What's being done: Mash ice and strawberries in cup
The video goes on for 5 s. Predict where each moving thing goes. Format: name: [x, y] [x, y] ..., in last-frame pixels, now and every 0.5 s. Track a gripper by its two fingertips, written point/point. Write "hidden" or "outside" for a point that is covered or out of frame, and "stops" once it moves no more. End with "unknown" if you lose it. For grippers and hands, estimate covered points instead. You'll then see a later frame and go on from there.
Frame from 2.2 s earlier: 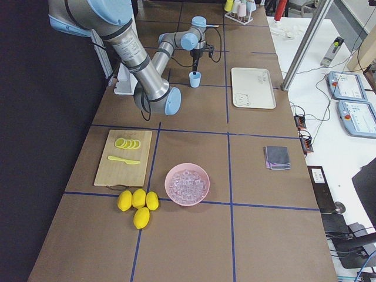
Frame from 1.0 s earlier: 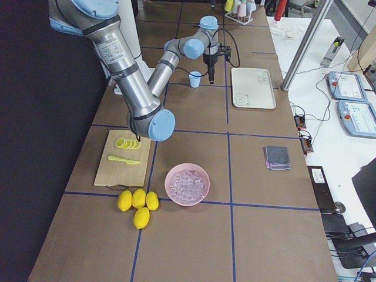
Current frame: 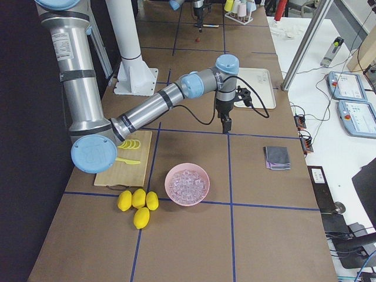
red strawberry: [197, 40] [197, 40] [197, 40] [197, 40] [197, 40] [197, 38] [197, 37] [198, 36] [201, 36] [201, 44] [200, 54]
robot's left gripper: [201, 27]/[200, 32] [200, 33]/[198, 39] [199, 36]/[197, 42] [198, 37]/[197, 42] [198, 38]/[197, 42] [198, 39]/[197, 42] [197, 39]/[197, 41] [198, 36]/[197, 38] [202, 36]/[201, 38] [202, 40]/[202, 43] [198, 53]/[199, 56]
robot's right gripper: [220, 118]/[225, 133] [217, 130]/[223, 145] [217, 130]/[223, 146] [217, 130]/[223, 146] [217, 130]/[223, 145] [217, 129]/[223, 145] [217, 129]/[223, 145] [219, 134]/[225, 150] [215, 159]/[221, 178] [202, 179]/[208, 199] [203, 179]/[205, 200]

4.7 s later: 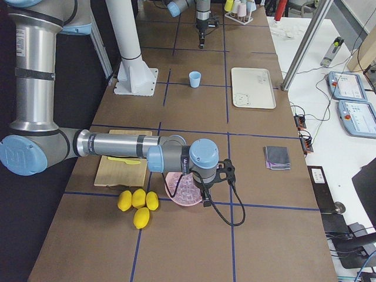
red strawberry: [201, 47] [199, 59] [198, 70] hidden hidden hidden hidden hidden hidden hidden hidden
robot's left gripper: [201, 46]/[201, 48] [197, 59]/[197, 62] [198, 70]/[198, 72] [196, 72]/[196, 74] [195, 72]/[196, 74] [194, 72]/[194, 75] [193, 67]/[194, 74] [191, 60]/[192, 67] [197, 46]/[196, 53] [206, 24]/[204, 32] [214, 12]/[212, 19]

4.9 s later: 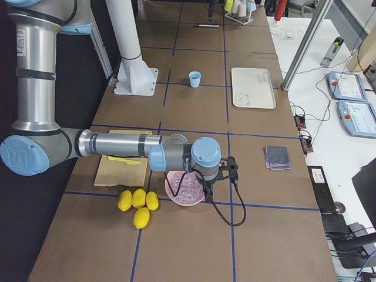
robot's left gripper: [212, 14]/[210, 21] [217, 11]/[216, 18] [220, 14]/[219, 21] [218, 18]/[217, 23] [217, 18]/[217, 24] [215, 21]/[216, 26] [215, 22]/[215, 27] [214, 24]/[214, 29] stops

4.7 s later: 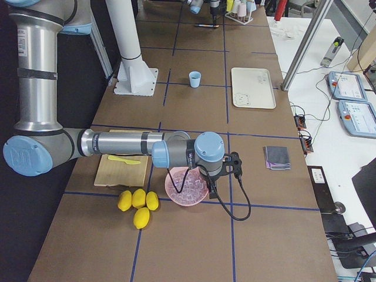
metal muddler with black tip: [207, 25] [207, 25] [207, 26] [208, 25] [212, 21] [214, 18] [216, 16] [218, 13] [215, 25] [210, 40] [207, 48]
robot's left gripper: [214, 25]/[214, 29] [214, 26]/[214, 29] [214, 27]/[214, 29] [214, 27]/[214, 28] [218, 22]/[218, 24] [226, 14]/[225, 15] [234, 5]/[232, 6] [230, 4]/[229, 5] [224, 17]/[222, 17] [221, 34]/[218, 34] [209, 43]/[206, 42]

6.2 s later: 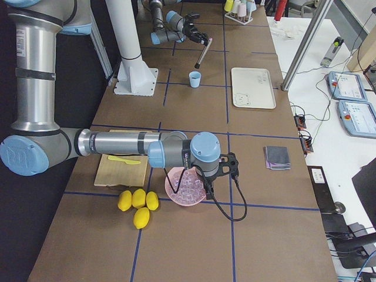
metal muddler with black tip: [204, 53] [204, 55] [203, 58] [202, 61] [201, 63] [201, 65] [201, 65] [200, 64] [199, 60] [199, 56] [202, 41]
robot's left gripper: [211, 44]/[208, 45] [211, 46]/[209, 47] [210, 50]/[208, 51] [209, 52]/[207, 53] [209, 54]/[206, 55] [208, 56]/[205, 57] [208, 56]/[205, 57] [207, 57]/[205, 58] [206, 57]/[204, 58] [206, 52]/[203, 52] [206, 28]/[204, 28]

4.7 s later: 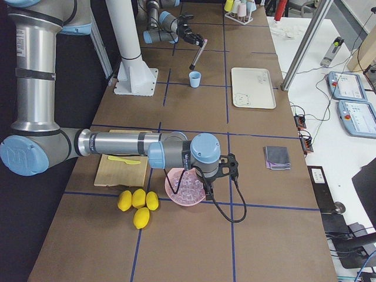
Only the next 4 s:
metal muddler with black tip: [199, 55] [204, 31] [209, 25] [214, 22] [214, 19] [208, 17] [208, 17] [208, 18] [208, 21]
robot's left gripper: [206, 45]/[203, 46] [210, 18]/[208, 19] [224, 15]/[222, 16] [232, 15]/[230, 16] [226, 14]/[225, 16] [218, 16]/[218, 18] [215, 15]/[215, 17] [216, 19]/[216, 21] [215, 22]/[215, 24]

